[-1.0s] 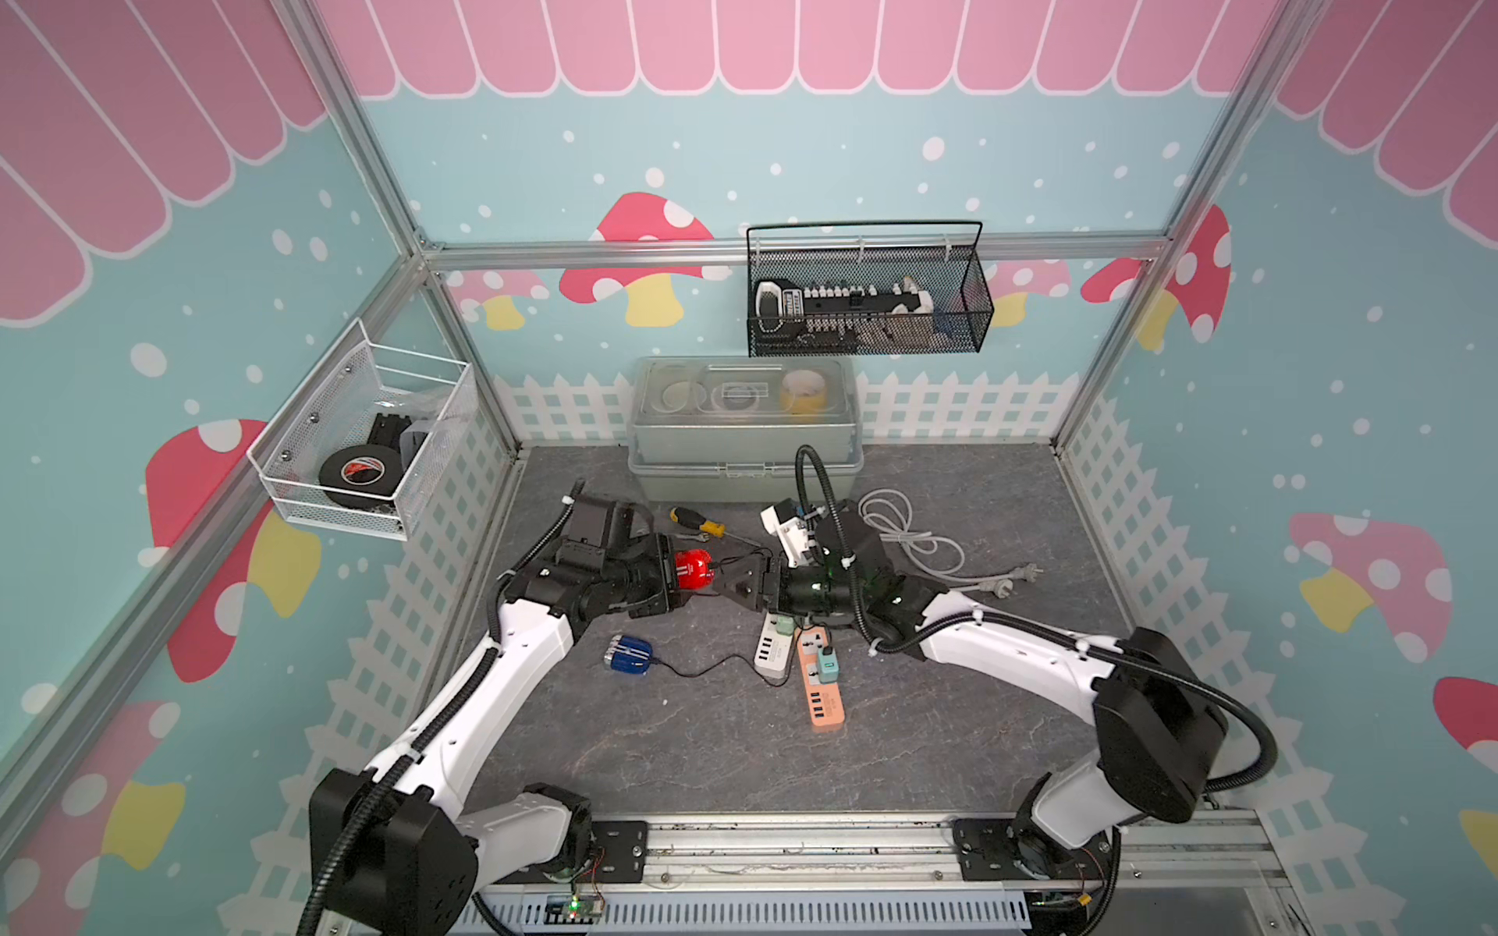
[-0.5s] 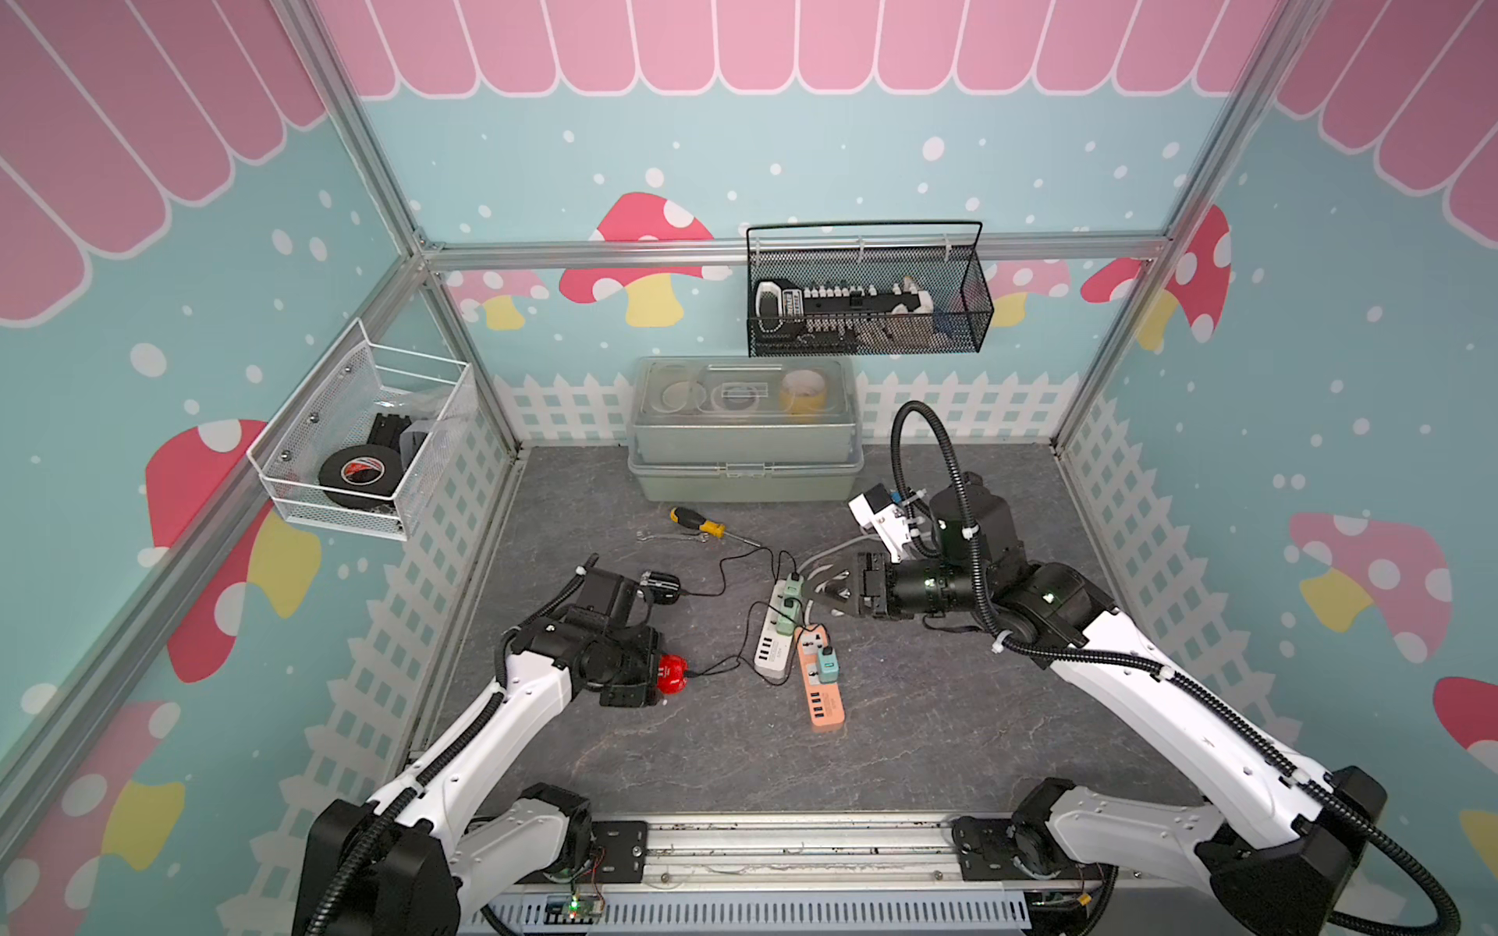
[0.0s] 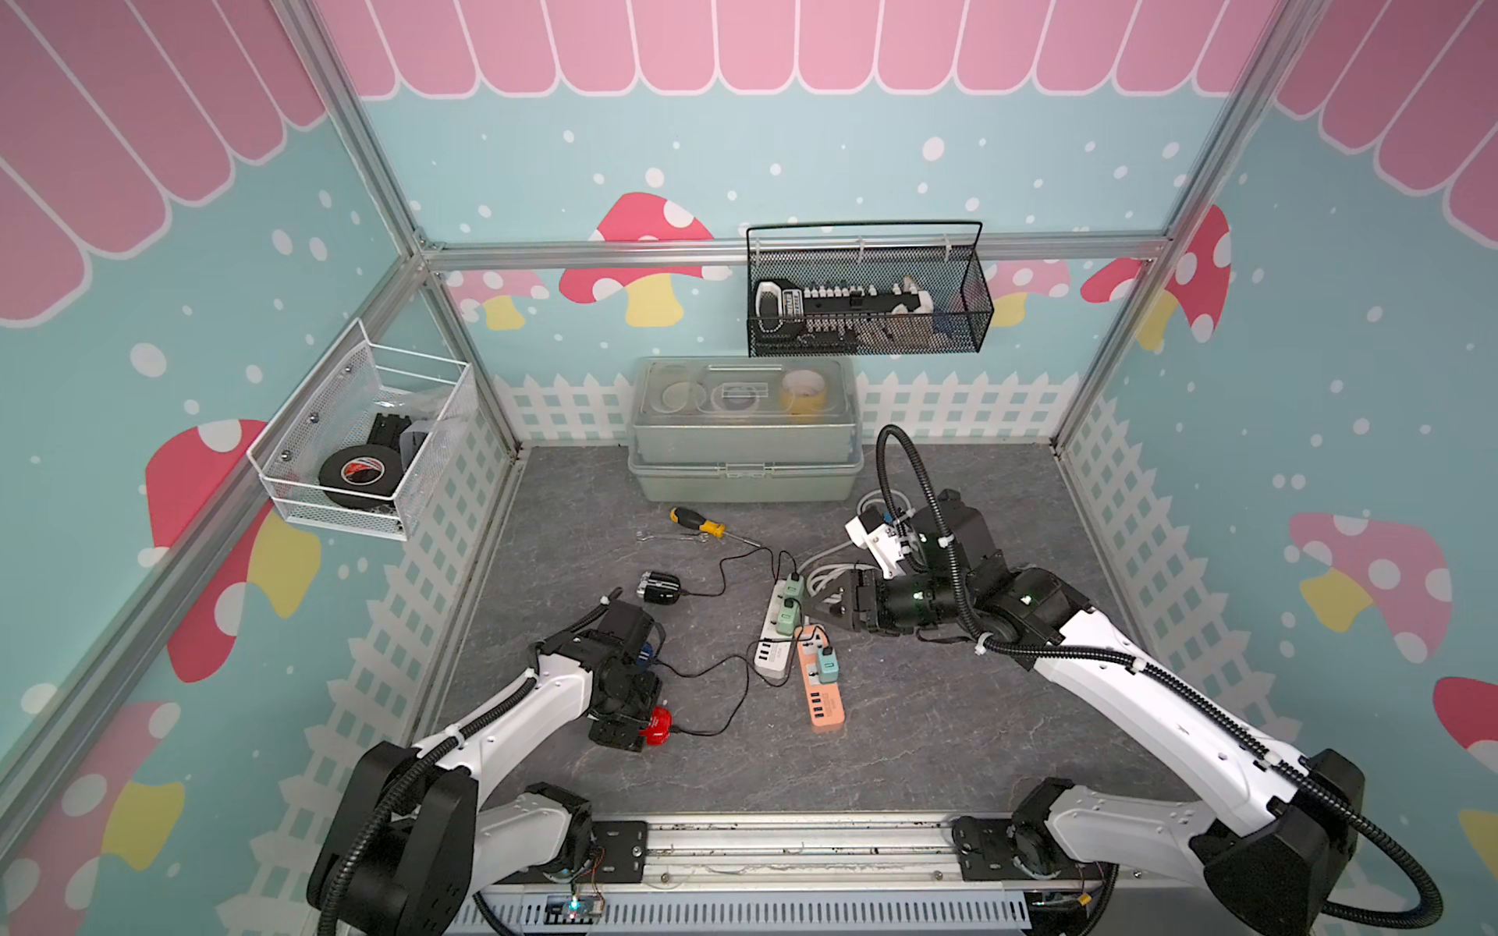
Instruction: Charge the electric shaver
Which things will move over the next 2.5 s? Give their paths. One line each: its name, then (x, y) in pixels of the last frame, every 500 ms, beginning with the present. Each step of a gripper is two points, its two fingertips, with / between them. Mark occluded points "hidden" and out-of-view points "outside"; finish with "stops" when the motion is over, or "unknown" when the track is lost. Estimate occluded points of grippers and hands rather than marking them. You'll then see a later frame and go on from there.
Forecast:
robot's left gripper: (640, 743)/(651, 708) (625, 729)/(652, 668) (506, 611)/(557, 560) (513, 608)/(568, 582) (563, 583)/(618, 569) (561, 566)/(617, 552)
robot's right gripper: (806, 608)/(830, 613) (825, 594)/(869, 603) (981, 550)/(1053, 568) (993, 588)/(1054, 598) (982, 580)/(1043, 588) (977, 565)/(1037, 570)

